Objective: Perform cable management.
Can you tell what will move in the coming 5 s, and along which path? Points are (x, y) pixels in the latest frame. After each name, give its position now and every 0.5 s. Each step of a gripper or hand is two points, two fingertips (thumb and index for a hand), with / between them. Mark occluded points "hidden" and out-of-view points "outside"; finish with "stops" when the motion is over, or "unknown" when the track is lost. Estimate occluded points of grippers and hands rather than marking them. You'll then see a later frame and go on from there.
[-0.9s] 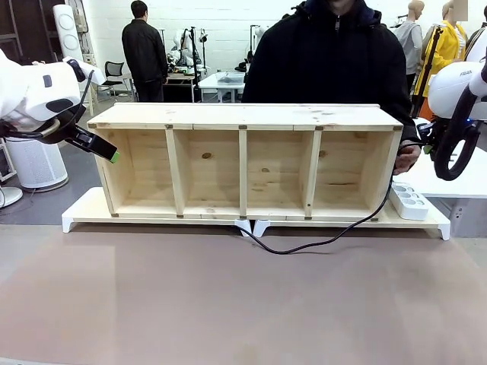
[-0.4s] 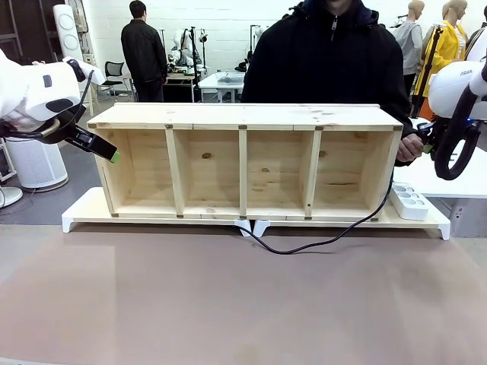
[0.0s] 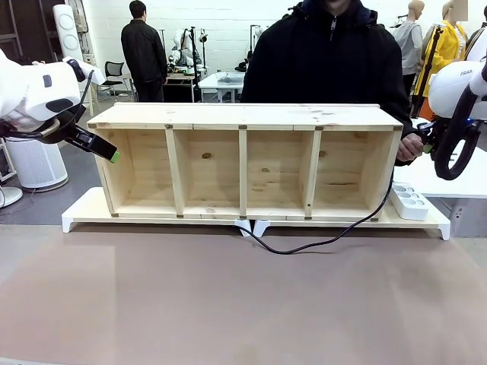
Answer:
black power cable with plug: (345, 230) (347, 232) (352, 230) (362, 217) (353, 238) (346, 254) (347, 253) (348, 250) (349, 246) (352, 244) (358, 252)
human hand: (421, 145)/(418, 155) (425, 151)/(419, 159) (430, 150)/(425, 158) (482, 148)/(473, 158) (438, 162)/(439, 171) (402, 175)/(412, 183) (397, 185)/(408, 191) (397, 189)/(407, 195) (400, 188)/(408, 196) stops
robot's right gripper: (434, 151)/(427, 151) (445, 150)/(419, 150) (450, 148)/(415, 149) stops

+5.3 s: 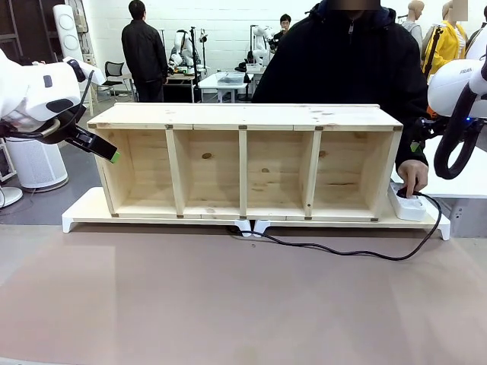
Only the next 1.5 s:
human hand: (403, 188)/(409, 198) (403, 187)/(414, 195) (409, 170)/(416, 175) outside

